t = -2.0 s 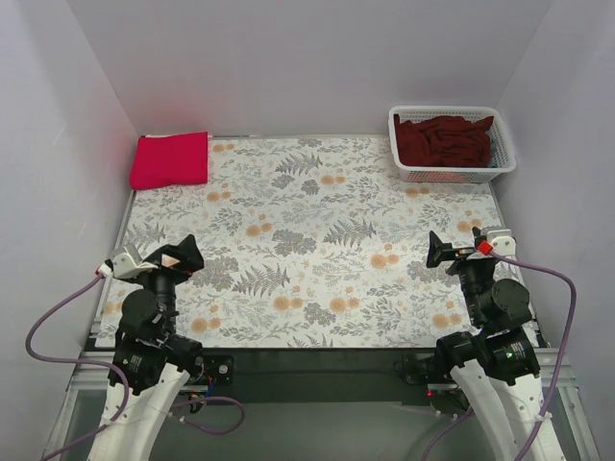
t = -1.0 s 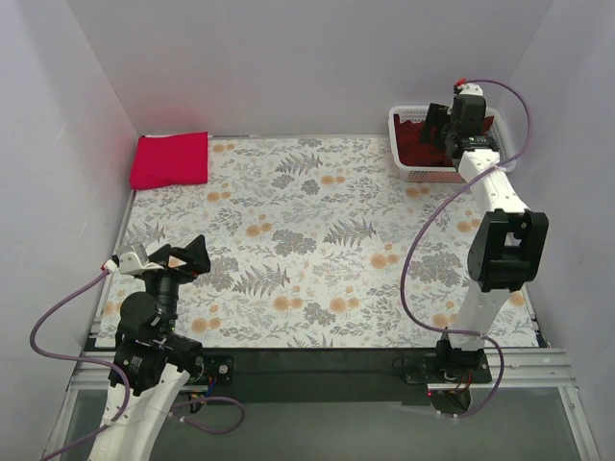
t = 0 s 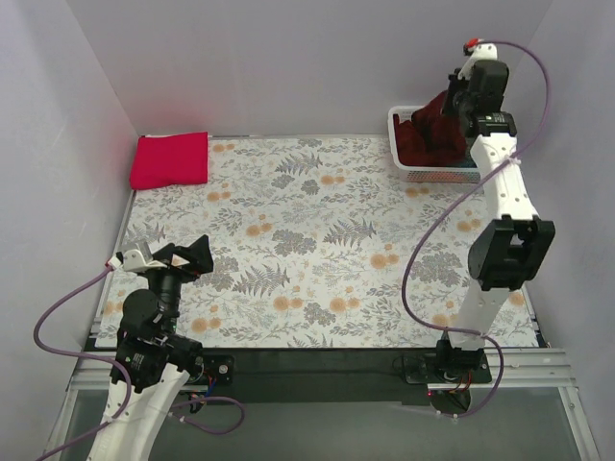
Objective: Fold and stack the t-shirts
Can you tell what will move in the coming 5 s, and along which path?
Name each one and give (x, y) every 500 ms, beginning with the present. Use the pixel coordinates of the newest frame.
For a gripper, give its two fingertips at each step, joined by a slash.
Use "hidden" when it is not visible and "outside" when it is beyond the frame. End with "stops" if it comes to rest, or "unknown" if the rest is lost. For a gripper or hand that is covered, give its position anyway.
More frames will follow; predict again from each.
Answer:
dark red t-shirt: (436, 135) (380, 156) (317, 270) (317, 271) (317, 271) (317, 265) (313, 256) (304, 251) (302, 249) (303, 249) (304, 238)
robot's left gripper: (175, 241)/(206, 234) (174, 242)/(205, 234) (176, 241)/(207, 235) (247, 247)/(272, 245) (320, 306)/(343, 318) (332, 322)/(349, 333) (268, 289)/(290, 293) (277, 302)/(300, 306) (283, 313)/(284, 314) (285, 296)/(285, 296) (243, 240)/(243, 240)
robot's right gripper: (445, 96)/(445, 96) (399, 40)/(399, 40) (353, 192)/(365, 189) (375, 237)/(394, 234) (390, 247)/(411, 246) (393, 251)/(413, 251) (389, 254)/(410, 253) (384, 254)/(404, 253) (379, 256)/(398, 256) (370, 254)/(386, 256) (360, 237)/(363, 238)

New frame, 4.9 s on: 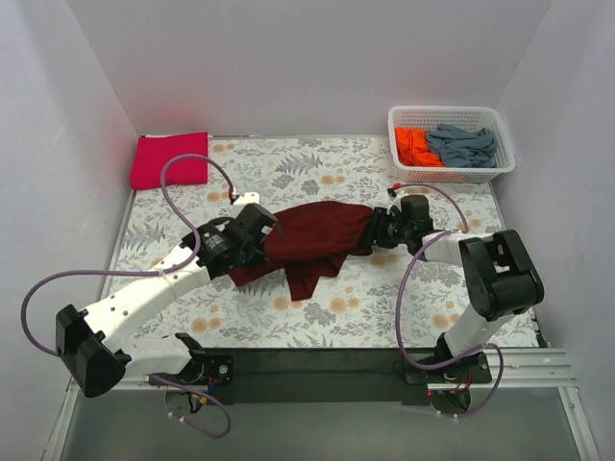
dark red t-shirt: (306, 242) (295, 219) (276, 241) (279, 246) (278, 246) (277, 245) (275, 228) (285, 152) (322, 178) (296, 250) (299, 271)
robot's left gripper: (258, 256)/(258, 256) (178, 186)/(178, 186) (173, 197)/(173, 197) (184, 216)/(184, 216) (182, 213)/(182, 213) (182, 213)/(182, 213) (186, 176)/(186, 176) (140, 65)/(140, 65) (52, 126)/(52, 126) (146, 116)/(146, 116) (203, 202)/(203, 202)
robot's right gripper: (356, 237)/(367, 239) (386, 180)/(387, 180) (404, 198)/(422, 196) (353, 267)/(366, 263) (338, 282)/(353, 276) (340, 281)/(342, 281) (382, 210)/(382, 210) (445, 72)/(445, 72) (563, 96)/(563, 96) (472, 67)/(472, 67) (380, 163)/(380, 163)

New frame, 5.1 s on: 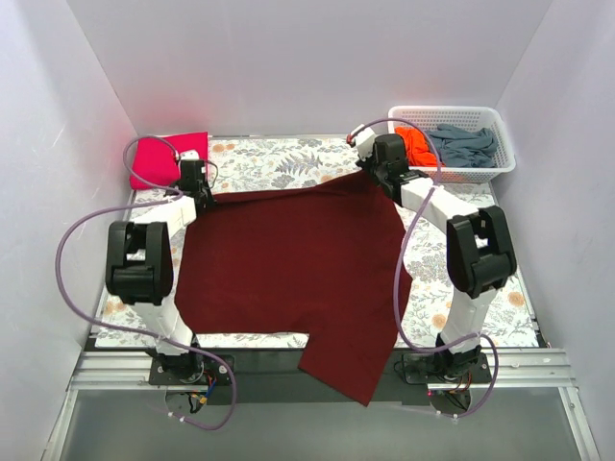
dark red t-shirt: (300, 273) (300, 273) (299, 275) (298, 279) (298, 284) stops
robot's left gripper: (203, 202)/(203, 202) (201, 192)/(201, 192) (195, 190)/(195, 190) (190, 195)/(190, 195) (191, 207)/(191, 207) (185, 220)/(195, 218) (165, 211)/(186, 199) (174, 241)/(190, 224) (184, 244)/(198, 226) (188, 238)/(198, 220) (186, 231)/(197, 215)
robot's right gripper: (375, 166)/(375, 166) (376, 165)/(376, 165) (379, 178)/(379, 178) (383, 198)/(383, 198) (381, 222)/(381, 222) (371, 263)/(382, 262) (382, 218)/(398, 220) (385, 211)/(397, 216) (383, 218)/(386, 219) stops

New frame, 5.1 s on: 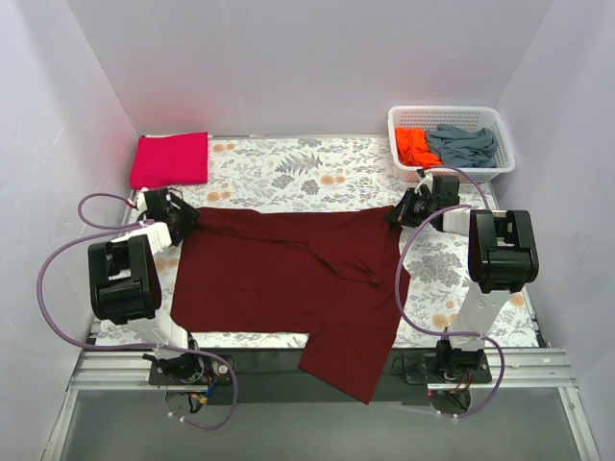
robot's left gripper: (186, 231)/(197, 215) (192, 224)/(199, 216) (177, 217)/(185, 210) (179, 230)/(191, 218) (193, 216)/(198, 211) (193, 214)/(204, 203) (182, 196)/(201, 180) (192, 245)/(214, 232) stops
robot's right gripper: (385, 216)/(385, 216) (385, 216)/(385, 216) (389, 214)/(389, 214) (390, 213)/(390, 213) (391, 214)/(391, 214) (397, 204)/(398, 205) (391, 191)/(401, 191) (328, 246)/(334, 241) (336, 253)/(341, 248) (341, 242)/(347, 237) (344, 240)/(344, 239)

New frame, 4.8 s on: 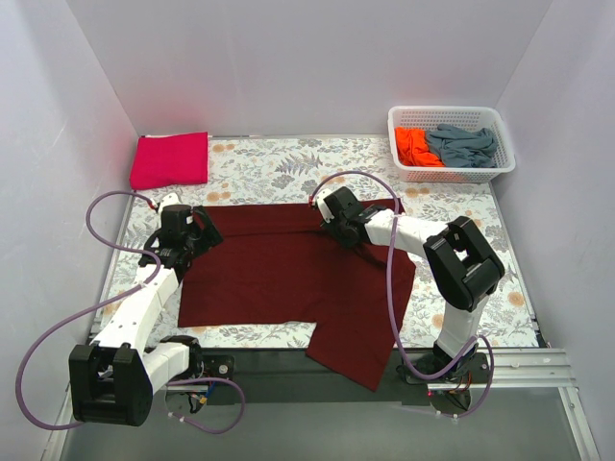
robot's right gripper: (342, 241)/(346, 237) (337, 240)/(337, 240) (327, 266)/(332, 260) (353, 250)/(361, 246) (388, 265)/(396, 264) (364, 255)/(374, 252) (323, 259)/(334, 254) (322, 257)/(331, 253) (325, 255)/(325, 254) (327, 262)/(329, 261) (337, 245)/(347, 238)

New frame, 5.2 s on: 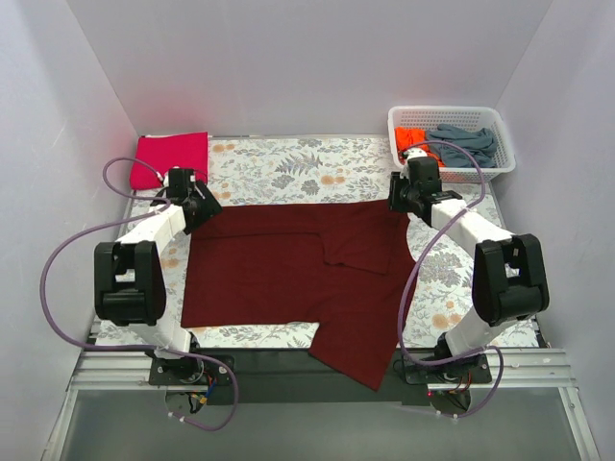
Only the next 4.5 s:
dark red t-shirt: (306, 276) (307, 275) (315, 264) stops
robot's left gripper: (202, 224)/(218, 211) (204, 222)/(218, 211) (213, 210)/(229, 195) (182, 228)/(198, 211) (189, 290)/(200, 274) (194, 312)/(202, 297) (200, 301)/(200, 301) (200, 299)/(200, 299) (200, 294)/(200, 294) (200, 292)/(200, 292)
robot's right gripper: (386, 202)/(395, 202) (393, 206)/(399, 209) (407, 199)/(414, 203) (392, 214)/(410, 217) (384, 263)/(403, 261) (384, 271)/(402, 269) (383, 273)/(401, 271) (395, 285)/(416, 285) (400, 300)/(419, 302) (402, 305)/(417, 307)

